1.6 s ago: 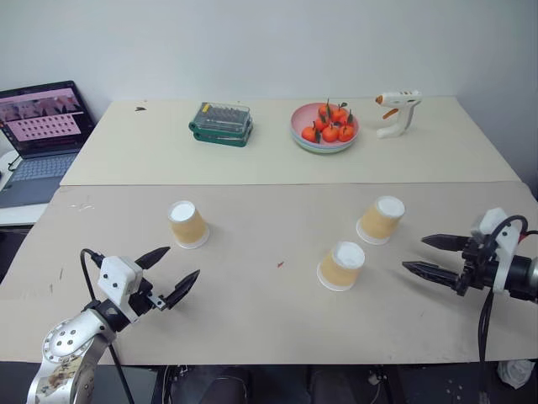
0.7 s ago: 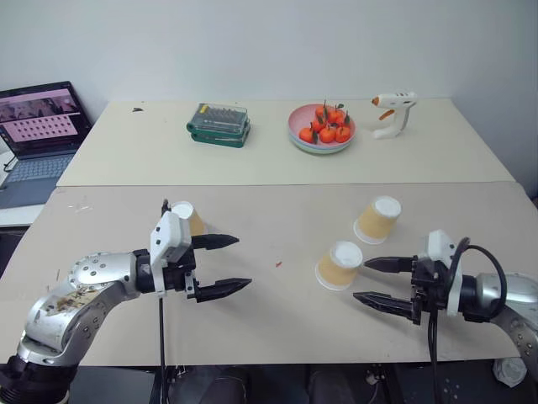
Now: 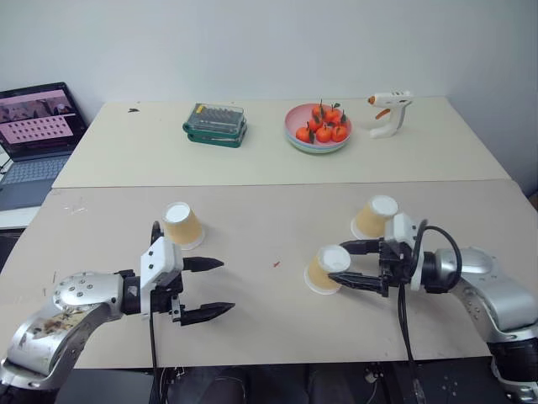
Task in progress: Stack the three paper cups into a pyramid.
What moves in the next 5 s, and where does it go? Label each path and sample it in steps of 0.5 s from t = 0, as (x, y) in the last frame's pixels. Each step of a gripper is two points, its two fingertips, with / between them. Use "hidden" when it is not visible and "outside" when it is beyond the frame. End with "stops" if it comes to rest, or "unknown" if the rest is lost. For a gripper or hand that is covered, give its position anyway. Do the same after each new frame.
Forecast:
tan paper cup: (327, 269) (288, 253) (249, 237) (247, 237) (249, 236) (249, 235) (245, 237) (244, 237) stops
tan paper cup: (374, 219) (370, 218) (367, 217) (365, 215) (366, 214) (364, 214) (358, 214) (356, 214) (345, 214) (321, 215) (293, 231)
tan paper cup: (183, 226) (180, 227) (176, 228) (175, 229) (176, 228) (176, 228) (172, 230) (171, 231) stops
left gripper: (224, 263)/(235, 304) (210, 266)/(228, 301) (196, 268)/(222, 299) (206, 269)/(228, 302) (222, 268)/(239, 306) (241, 258)/(251, 301) (242, 259)/(251, 301) (234, 263)/(247, 304) (230, 261)/(244, 302) (213, 264)/(233, 300) (210, 262)/(232, 297)
right gripper: (337, 246)/(328, 275) (296, 229)/(289, 259) (255, 213)/(250, 242) (285, 209)/(279, 239) (341, 203)/(330, 231) (411, 201)/(387, 220) (396, 193)/(372, 212) (383, 195)/(361, 213) (355, 197)/(338, 214) (331, 196)/(317, 214) (300, 209)/(290, 233)

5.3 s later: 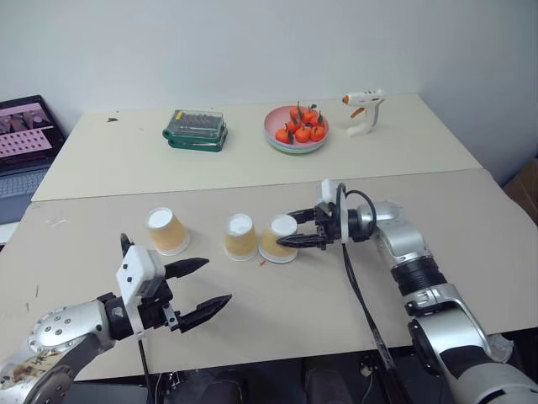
left gripper: (209, 260)/(232, 295) (213, 259)/(236, 294) (211, 256)/(235, 287) (176, 253)/(205, 271) (151, 242)/(183, 255) (146, 225)/(180, 236) (145, 215)/(179, 225) (150, 211)/(184, 221) (155, 206)/(188, 216) (160, 204)/(193, 215) (156, 206)/(189, 217)
right gripper: (286, 215)/(276, 242) (280, 212)/(271, 240) (294, 214)/(288, 240) (320, 193)/(312, 220) (325, 183)/(314, 211) (323, 186)/(312, 215) (324, 188)/(311, 216) (327, 189)/(314, 216) (330, 190)/(318, 216) (333, 191)/(320, 217) (335, 192)/(321, 218)

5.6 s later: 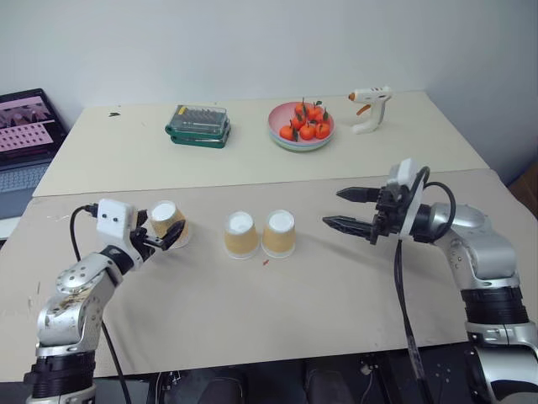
tan paper cup: (170, 225) (177, 224) (180, 223) (181, 223) stops
left gripper: (151, 209)/(185, 220) (161, 205)/(195, 217) (163, 206)/(197, 218) (162, 206)/(196, 217) (162, 208)/(196, 220) (162, 208)/(195, 221) (160, 207)/(192, 218) (163, 208)/(196, 219) (166, 204)/(198, 215) (168, 208)/(196, 216) (168, 211)/(195, 218)

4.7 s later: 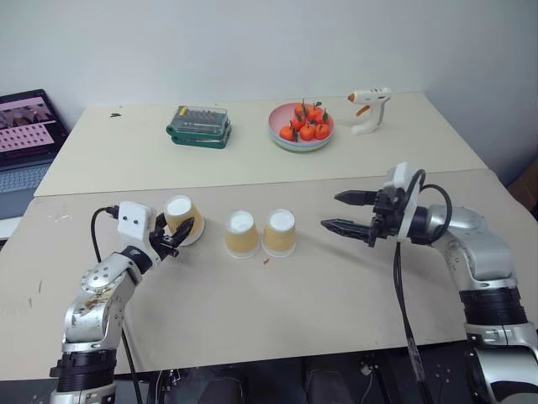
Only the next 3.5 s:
tan paper cup: (184, 221) (184, 221) (179, 218) (177, 191) (182, 195) (195, 175) (220, 186) (245, 197)
left gripper: (168, 210)/(194, 217) (168, 211)/(196, 218) (163, 208)/(190, 214) (161, 183)/(189, 189) (166, 185)/(194, 193) (181, 164)/(208, 176) (209, 170)/(232, 189) (237, 176)/(256, 203)
right gripper: (334, 197)/(320, 222) (332, 199)/(319, 224) (331, 199)/(318, 224) (329, 196)/(316, 221) (329, 195)/(315, 221) (330, 201)/(318, 228) (334, 210)/(324, 240) (338, 219)/(329, 251)

